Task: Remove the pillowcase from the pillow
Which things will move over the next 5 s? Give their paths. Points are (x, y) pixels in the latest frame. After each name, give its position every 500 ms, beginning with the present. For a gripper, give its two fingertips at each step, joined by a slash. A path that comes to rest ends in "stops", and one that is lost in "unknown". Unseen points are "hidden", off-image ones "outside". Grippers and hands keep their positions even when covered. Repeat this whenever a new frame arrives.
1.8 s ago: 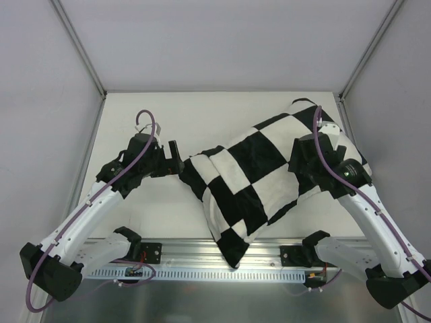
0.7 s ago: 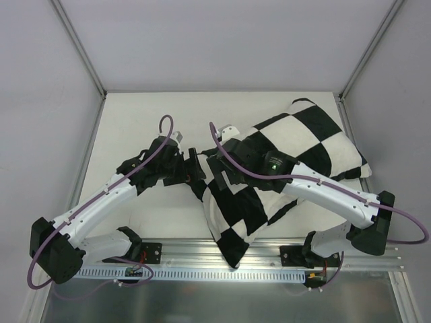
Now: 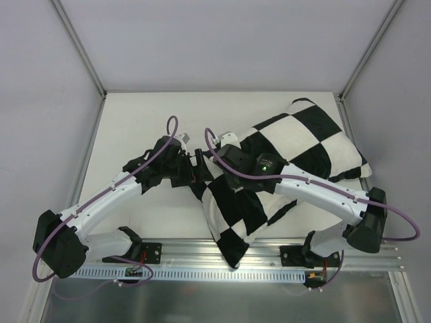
black and white checkered pillowcase: (273, 168) (274, 168) (277, 169) (279, 169) stops
robot's left gripper: (193, 183)/(213, 178) (211, 184)/(212, 183) (190, 173)/(190, 173) (185, 163)/(203, 160) (204, 159)/(224, 159) (183, 172)/(184, 171) (189, 183)/(189, 183) stops
robot's right gripper: (232, 177)/(233, 177) (236, 174)/(236, 174) (281, 158)/(281, 158) (264, 161)/(264, 161) (261, 160)/(261, 160) (267, 157)/(267, 157) (268, 163)/(268, 163) (217, 157)/(239, 150) (192, 177)/(213, 164) (196, 179)/(217, 168) (209, 169)/(209, 169)

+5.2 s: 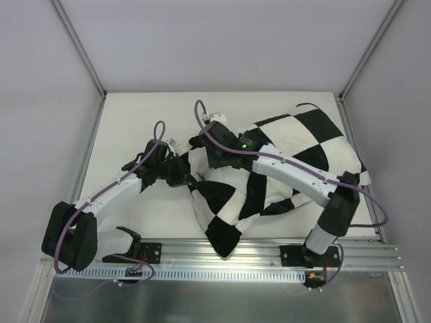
black and white checkered pillowcase: (282, 169) (286, 170) (292, 170) (296, 167) (296, 166) (297, 165) (299, 163) (297, 158) (295, 155) (295, 151) (295, 150)
white pillow: (277, 165) (285, 164) (291, 163) (292, 160) (292, 159) (293, 157) (294, 153) (291, 148) (290, 145) (290, 141) (289, 140)
robot's left gripper: (194, 182)/(195, 182) (201, 177)/(201, 177) (202, 171)/(202, 170) (199, 153)/(199, 153) (199, 148)/(199, 148) (188, 158)/(204, 149) (208, 186)/(225, 185) (226, 191)/(228, 191) (226, 193)/(227, 193) (216, 205)/(217, 205) (216, 203)/(217, 203)
robot's right gripper: (212, 160)/(212, 160) (242, 159)/(242, 159) (252, 164)/(252, 164) (247, 166)/(247, 166) (247, 167)/(248, 167) (251, 141)/(251, 141) (244, 134)/(245, 134) (242, 126)/(243, 126) (248, 119)/(248, 119) (251, 109)/(251, 109) (252, 109)/(252, 109)

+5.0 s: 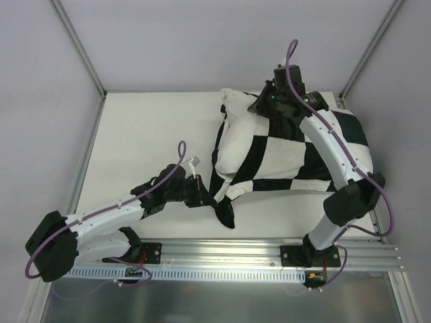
black and white checkered pillowcase: (295, 150) (300, 149) (304, 162) (300, 167) (300, 167) (300, 167) (297, 167) (290, 168) (284, 169) (279, 175) (275, 176)
white pillow: (289, 140) (291, 133) (295, 155) (291, 161) (291, 161) (290, 161) (283, 161) (269, 161) (256, 160) (244, 160) (240, 159)
robot's left gripper: (216, 203)/(216, 203) (225, 197)/(225, 197) (193, 176)/(209, 170) (217, 160)/(232, 158) (219, 174)/(234, 174) (231, 177)/(245, 178) (224, 173)/(224, 173) (220, 172)/(221, 171) (186, 161)/(187, 160) (178, 151)/(179, 151) (179, 144)/(180, 144)
robot's right gripper: (251, 109)/(251, 109) (275, 103)/(275, 103) (254, 133)/(254, 133) (237, 140)/(238, 140) (236, 136)/(236, 136) (233, 140)/(233, 140) (235, 140)/(255, 140) (237, 153)/(248, 150) (266, 151)/(266, 152) (286, 149)/(286, 149) (242, 174)/(266, 169)

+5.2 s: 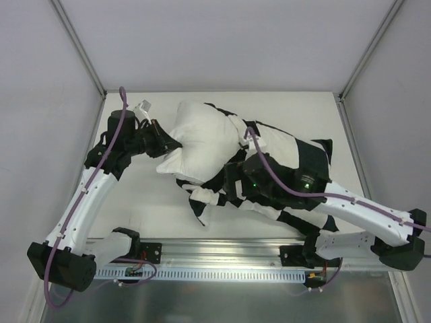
black and white checkered pillowcase: (273, 174) (269, 172) (269, 173) (268, 176) (264, 177) (266, 179) (267, 179) (253, 180) (243, 181) (243, 181) (247, 178)
white pillow: (240, 158) (234, 157) (231, 161) (232, 173) (232, 179) (233, 181) (234, 186) (216, 177) (202, 172) (201, 174) (204, 171)
robot's left gripper: (180, 145)/(181, 145) (177, 148)/(178, 147) (159, 143)/(159, 142) (156, 173)/(170, 160) (153, 153)/(168, 138) (181, 151)/(182, 151) (177, 157)/(178, 156) (166, 153)/(167, 152) (150, 129)/(151, 129) (150, 134)/(151, 133) (150, 134)/(151, 134)
robot's right gripper: (224, 187)/(248, 179) (217, 187)/(218, 187) (246, 189)/(246, 189) (249, 199)/(264, 194) (252, 198)/(275, 187) (205, 127)/(231, 121) (199, 144)/(205, 142) (258, 131)/(258, 131) (250, 127)/(272, 131) (289, 140)/(305, 155) (284, 147)/(284, 147)

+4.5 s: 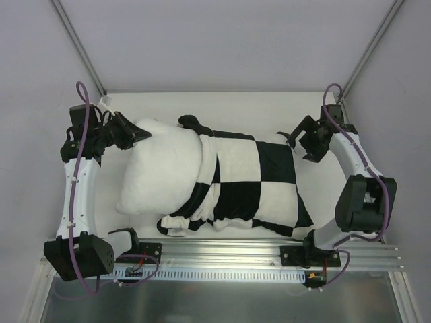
black and white checkered pillowcase: (243, 181) (247, 178) (251, 175) (251, 174) (251, 165) (245, 160) (240, 161) (240, 161) (239, 159) (245, 163) (251, 170)
white pillow: (201, 174) (204, 171) (207, 168) (201, 168) (193, 158) (194, 155) (198, 159) (199, 158) (199, 158) (194, 161) (189, 164)
robot's left gripper: (150, 134)/(151, 133) (150, 134)/(151, 134) (148, 134)/(148, 134) (143, 135)/(143, 134) (124, 118)/(125, 117) (130, 127)/(130, 126) (138, 131)/(138, 130) (136, 127)/(137, 126) (134, 127)/(134, 126) (116, 126)/(116, 125) (118, 128)/(121, 120)
robot's right gripper: (287, 141)/(303, 156) (285, 147)/(285, 147) (310, 139)/(310, 139) (316, 145)/(316, 145) (355, 144)/(355, 144) (316, 123)/(336, 138) (276, 189)/(299, 195) (278, 195)/(301, 196) (287, 190)/(287, 190) (342, 178)/(342, 178) (340, 178)/(340, 179)

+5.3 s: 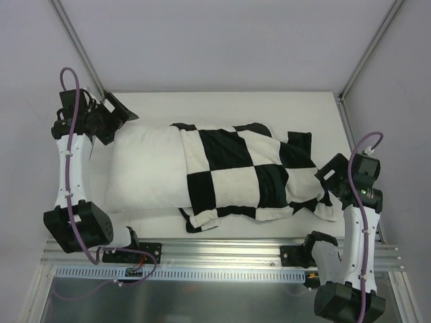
black and white checkered pillowcase: (251, 175) (254, 176) (251, 175) (251, 175) (251, 175) (255, 175) (262, 169) (265, 164) (252, 175) (250, 175) (246, 176)
white pillow: (193, 169) (197, 170) (197, 170) (197, 170) (196, 170) (195, 172) (194, 165) (191, 157) (179, 170) (177, 171) (175, 170)
robot's left gripper: (123, 133)/(138, 116) (136, 134)/(162, 129) (102, 121)/(129, 110) (153, 146)/(176, 140) (173, 145)/(173, 145) (173, 144)/(173, 144) (164, 140)/(164, 139) (155, 128)/(156, 127) (150, 135)/(151, 135) stops
robot's right gripper: (318, 174)/(335, 191) (305, 163)/(328, 176) (305, 164)/(329, 177) (299, 162)/(323, 173) (274, 126)/(298, 132) (241, 140)/(245, 140) (289, 134)/(289, 134) (309, 133)/(309, 133) (285, 149)/(308, 159) (261, 107)/(282, 114) (243, 129)/(243, 129)

